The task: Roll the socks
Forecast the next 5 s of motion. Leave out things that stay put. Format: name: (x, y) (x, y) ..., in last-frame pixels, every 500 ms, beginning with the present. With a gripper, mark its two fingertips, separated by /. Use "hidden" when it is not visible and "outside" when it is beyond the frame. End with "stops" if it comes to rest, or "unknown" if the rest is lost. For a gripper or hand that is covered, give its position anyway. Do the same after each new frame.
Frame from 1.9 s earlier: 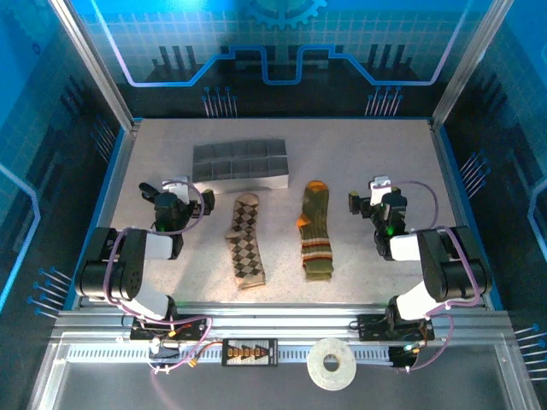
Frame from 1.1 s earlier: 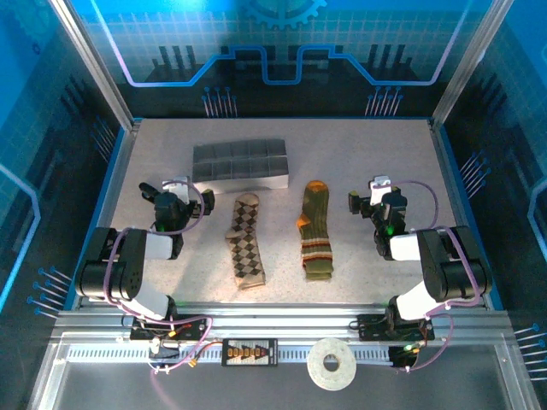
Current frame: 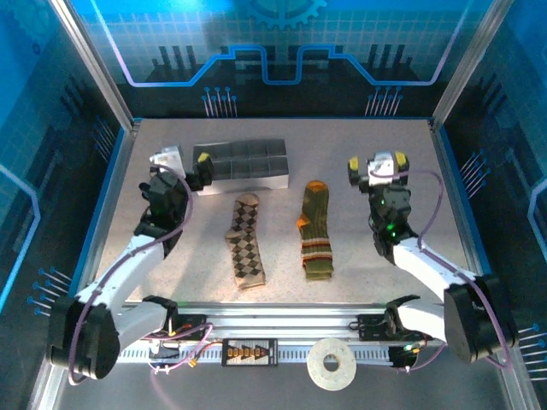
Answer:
brown argyle sock: (245, 241) (245, 241) (245, 241) (245, 241) (245, 241) (245, 241) (244, 241) (243, 239) (241, 237) (241, 231) (241, 231)
robot's left gripper: (169, 160)/(201, 156) (178, 178)/(200, 156) (214, 252)/(225, 241) (224, 267)/(230, 258) (225, 269)/(230, 262) (222, 272)/(227, 265) (220, 274)/(225, 266) (215, 272)/(219, 264) (213, 272)/(217, 264) (218, 272)/(222, 264) (221, 279)/(226, 257)
robot's right gripper: (359, 158)/(394, 154) (367, 115)/(399, 124) (280, 255)/(296, 225) (273, 291)/(271, 261) (258, 290)/(254, 272) (258, 288)/(256, 275) (256, 287)/(256, 280) (248, 281)/(248, 280) (244, 276)/(244, 276) (243, 269)/(243, 269) (242, 268)/(242, 268)

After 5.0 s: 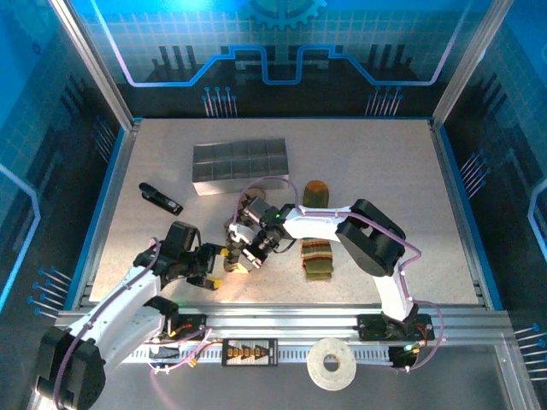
robot's left gripper: (221, 279)/(226, 256) (227, 278)/(229, 263) (231, 273)/(231, 268) (230, 271)/(230, 270) (227, 271)/(227, 271) (227, 272)/(227, 271) (218, 277)/(220, 263) (217, 271)/(221, 258) (226, 263)/(228, 258) (226, 260)/(228, 256) (227, 257)/(228, 254)
robot's right gripper: (242, 268)/(242, 268) (242, 268)/(242, 268) (243, 272)/(244, 270) (257, 293)/(258, 270) (248, 284)/(245, 266) (241, 277)/(240, 269) (238, 267)/(238, 266) (236, 264)/(237, 264) (235, 263)/(236, 263) (236, 263)/(236, 263) (234, 265)/(239, 260)

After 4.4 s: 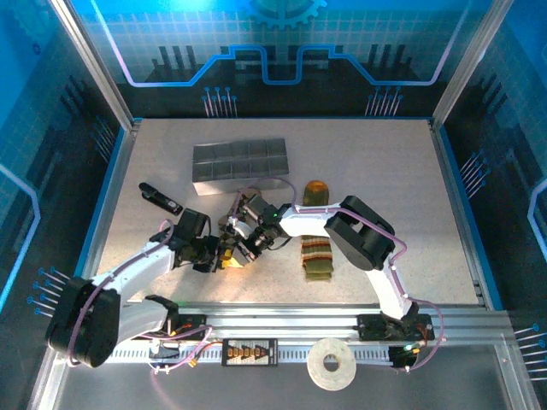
robot's left gripper: (228, 261)/(229, 256) (227, 256)/(228, 254) (227, 257)/(228, 254) (227, 257)/(228, 255) (227, 257)/(228, 255) (218, 256)/(222, 247) (213, 260)/(218, 246) (221, 265)/(226, 252) (223, 266)/(227, 256) (223, 265)/(224, 262) (222, 265)/(223, 263)
robot's right gripper: (236, 263)/(236, 263) (234, 264)/(237, 261) (254, 277)/(256, 260) (240, 270)/(237, 257) (237, 263)/(236, 258) (235, 260)/(235, 260) (235, 260)/(235, 259) (234, 265)/(234, 265) (235, 265)/(235, 265) (235, 266)/(235, 265) (243, 278)/(242, 262)

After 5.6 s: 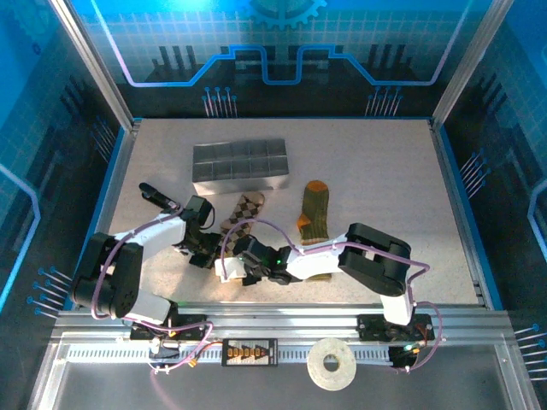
brown argyle sock: (238, 230) (237, 229) (237, 228) (237, 228) (237, 228) (237, 227) (237, 228) (235, 234) (232, 241) stops
robot's left gripper: (222, 265)/(223, 263) (212, 267)/(219, 251) (218, 268)/(225, 254) (222, 266)/(225, 260) (222, 264)/(224, 262) (222, 263)/(223, 261) (220, 263)/(223, 259) (204, 265)/(212, 247) (203, 274)/(210, 259) (210, 276)/(215, 264) (215, 278)/(220, 267)
robot's right gripper: (235, 267)/(235, 262) (234, 264)/(234, 263) (233, 262)/(234, 261) (234, 263)/(234, 262) (245, 276)/(247, 262) (233, 268)/(231, 256) (231, 261)/(231, 260) (222, 269)/(222, 268) (229, 270)/(229, 269) stops

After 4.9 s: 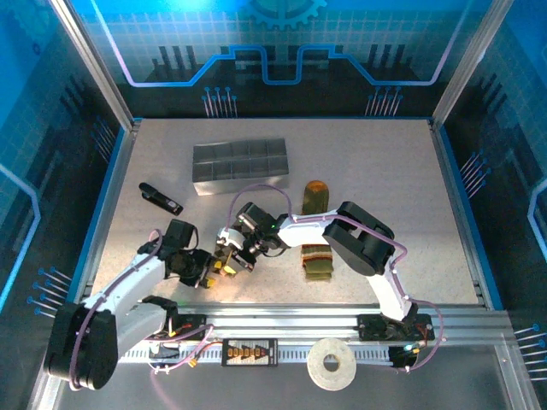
robot's left gripper: (214, 279)/(219, 268) (213, 274)/(218, 260) (217, 273)/(221, 263) (218, 271)/(221, 265) (218, 271)/(221, 264) (219, 270)/(221, 264) (217, 271)/(221, 262) (206, 273)/(214, 254) (211, 264)/(218, 246) (213, 266)/(220, 251) (218, 262)/(220, 257)
robot's right gripper: (230, 268)/(230, 268) (230, 268)/(230, 268) (230, 268)/(230, 267) (243, 272)/(246, 257) (234, 274)/(234, 259) (230, 274)/(230, 261) (229, 270)/(230, 266) (228, 266)/(229, 264) (229, 263)/(229, 262) stops

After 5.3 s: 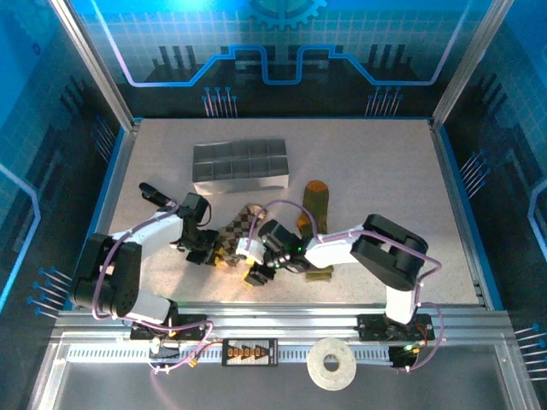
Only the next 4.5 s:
robot's left gripper: (218, 262)/(220, 259) (218, 262)/(220, 259) (218, 261)/(220, 258) (218, 261)/(219, 259) (212, 264)/(219, 254) (204, 266)/(213, 248) (215, 260)/(220, 249) (219, 259)/(221, 255) stops
robot's right gripper: (245, 277)/(248, 263) (236, 272)/(237, 254) (227, 265)/(228, 257) (230, 264)/(231, 255) (230, 261)/(231, 258) (228, 260)/(229, 257) (227, 259)/(228, 257) (240, 270)/(244, 258) (234, 270)/(236, 253) (226, 263)/(227, 253)

